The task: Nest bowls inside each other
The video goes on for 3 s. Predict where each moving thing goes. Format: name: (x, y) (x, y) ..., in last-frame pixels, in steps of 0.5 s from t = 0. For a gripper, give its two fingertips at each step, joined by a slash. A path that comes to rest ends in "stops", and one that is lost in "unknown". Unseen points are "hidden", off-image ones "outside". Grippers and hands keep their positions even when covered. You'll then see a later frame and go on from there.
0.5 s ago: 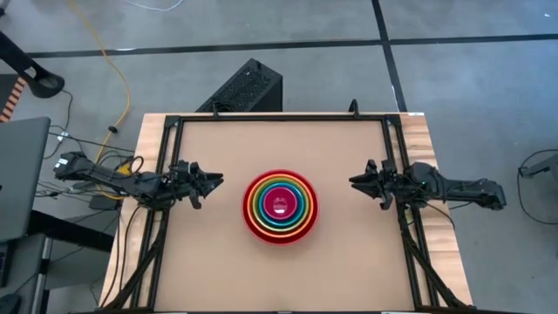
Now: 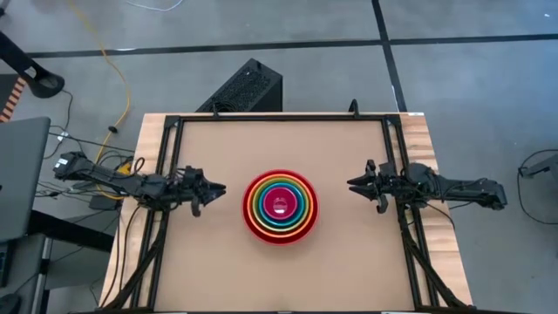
robot's left gripper: (225, 186)/(225, 190) (224, 203)/(224, 204) (221, 203)/(221, 204) (218, 191)/(218, 192) stops

